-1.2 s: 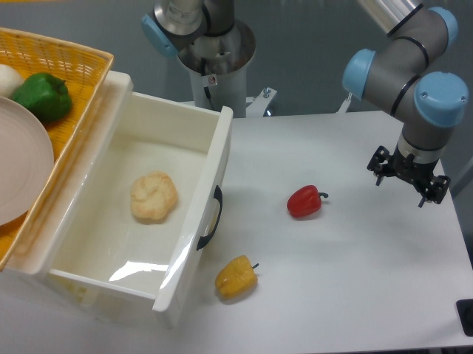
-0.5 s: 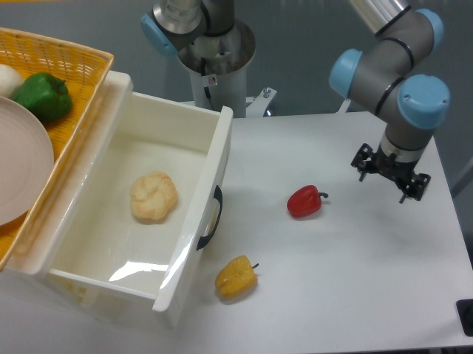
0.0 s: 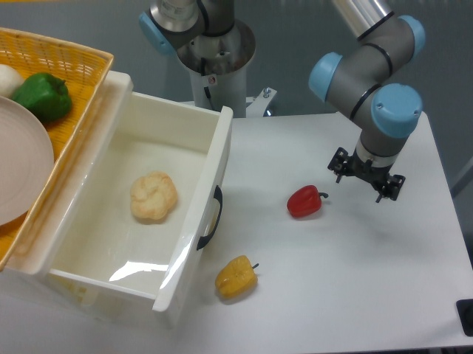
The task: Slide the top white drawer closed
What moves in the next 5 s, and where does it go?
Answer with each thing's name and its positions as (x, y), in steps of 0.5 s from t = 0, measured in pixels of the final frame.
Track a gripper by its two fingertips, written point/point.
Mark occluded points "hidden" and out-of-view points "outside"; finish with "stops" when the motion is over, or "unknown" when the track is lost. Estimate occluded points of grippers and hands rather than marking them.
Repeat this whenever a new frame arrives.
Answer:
top white drawer: (142, 203) (142, 203) (142, 203) (142, 203) (142, 203) (142, 203) (138, 202) (122, 196) (108, 193) (97, 191) (84, 189)
round bread roll: (154, 196) (154, 196) (154, 196) (154, 196) (154, 196) (154, 196) (151, 195) (137, 190) (124, 187) (114, 185) (101, 182)
gripper: (376, 198)/(339, 180) (340, 208)/(321, 202) (286, 230)/(286, 230) (246, 227)/(246, 227) (243, 224)/(243, 224) (226, 221)/(226, 221) (219, 217)/(219, 217) (201, 209)/(201, 209) (186, 206)/(186, 206) (176, 203)/(176, 203) (168, 199)/(168, 199)

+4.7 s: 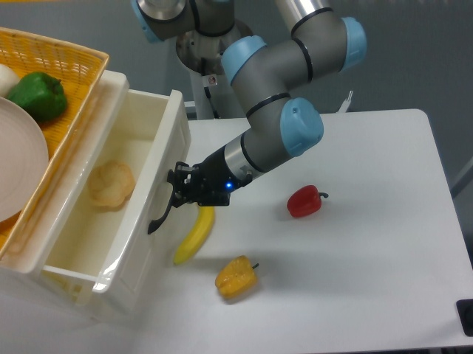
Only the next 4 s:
top white drawer: (95, 190) (79, 188) (61, 184) (49, 181) (42, 180) stops
round bread roll: (111, 184) (96, 181) (79, 178) hidden hidden hidden hidden hidden hidden
white drawer cabinet: (58, 201) (58, 201) (58, 201) (54, 199) (50, 197) stops
yellow wicker basket: (26, 135) (26, 135) (26, 135) (20, 133) (16, 131) (12, 130) stops
green bell pepper: (37, 97) (37, 97) (37, 97) (31, 95) (27, 93) (24, 92) stops
pale pink plate: (14, 159) (14, 159) (14, 159) (9, 157) (5, 156) stops
gripper: (174, 202)/(174, 202) (161, 196)/(161, 196) (144, 191)/(144, 191) (128, 186)/(128, 186) (123, 184)/(123, 184) (119, 182)/(119, 182) (156, 188)/(137, 179) (260, 196)/(218, 184) (362, 180)/(319, 182)

